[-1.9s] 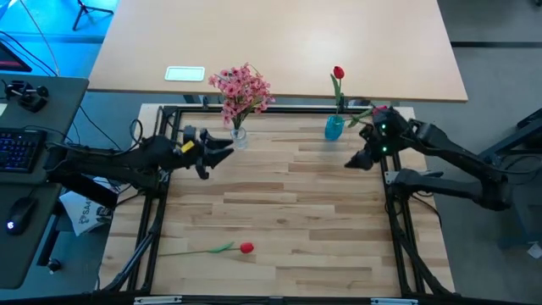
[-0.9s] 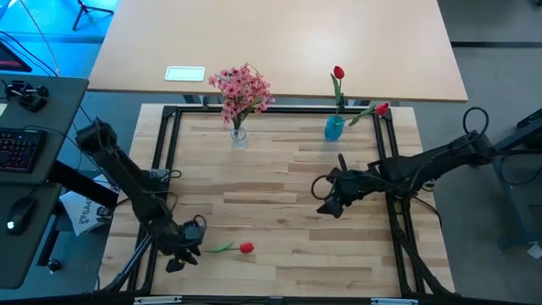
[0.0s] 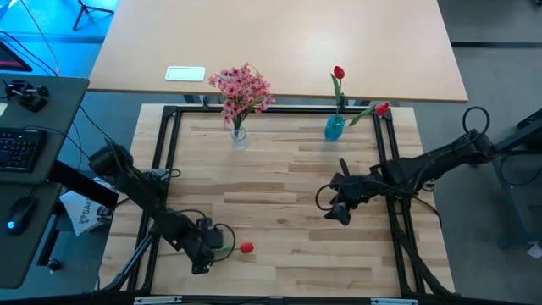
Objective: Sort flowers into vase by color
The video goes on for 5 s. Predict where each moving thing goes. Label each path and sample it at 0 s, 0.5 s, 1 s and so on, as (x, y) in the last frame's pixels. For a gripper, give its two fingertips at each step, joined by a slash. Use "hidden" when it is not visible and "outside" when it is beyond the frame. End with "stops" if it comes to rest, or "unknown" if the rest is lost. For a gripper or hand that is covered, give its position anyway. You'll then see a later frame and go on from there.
red tulip with green stem: (213, 250) (238, 231) (293, 174) (337, 121) (341, 90) (342, 91) (343, 94) (340, 91) (342, 97) (343, 112) (342, 117)
robot's left gripper: (212, 246)/(212, 257) (236, 234)/(236, 234) (303, 168)/(303, 168) (338, 129)/(338, 129) (342, 89)/(342, 89) (344, 89)/(344, 89) (343, 92)/(343, 92) (341, 87)/(341, 87) (341, 94)/(342, 95) (341, 100)/(346, 107) (335, 103)/(340, 113)
robot's right gripper: (324, 217)/(330, 204) (336, 216)/(338, 201) (339, 186)/(337, 171) (360, 147)/(360, 128) (359, 136)/(364, 120) (354, 138)/(360, 122) (351, 139)/(357, 125) stops

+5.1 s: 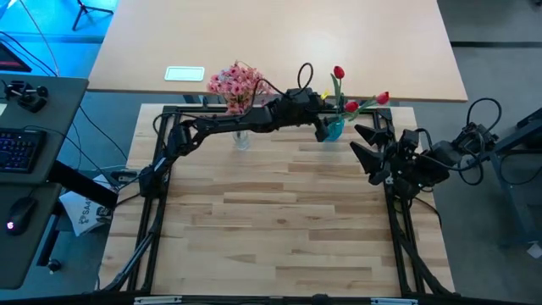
robot's left gripper: (334, 106)/(339, 116) (337, 146)/(338, 156) (314, 164)/(313, 172) (259, 156)/(258, 162) (228, 155)/(224, 162) (212, 165)/(211, 166) (210, 170)/(210, 170) stops
robot's right gripper: (352, 143)/(356, 127) (354, 144)/(357, 126) (361, 153)/(362, 134) (357, 155)/(358, 141) (357, 147)/(358, 146) (355, 148)/(355, 148) (353, 152)/(353, 152) (348, 162)/(348, 162) (330, 184)/(330, 184) (338, 172)/(338, 172) (345, 179)/(345, 179)

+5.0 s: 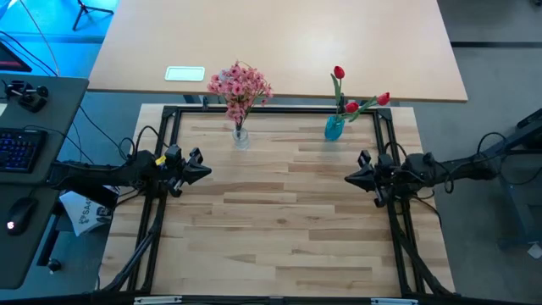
robot's left gripper: (212, 171)/(212, 171) (212, 171)/(212, 171) (212, 171)/(212, 171) (211, 171)/(211, 171) (197, 167)/(197, 167) (197, 170)/(197, 170) stops
robot's right gripper: (345, 179)/(345, 179) (344, 180)/(344, 180) (337, 188)/(337, 188) (337, 191)/(337, 191) (343, 185)/(343, 185) stops

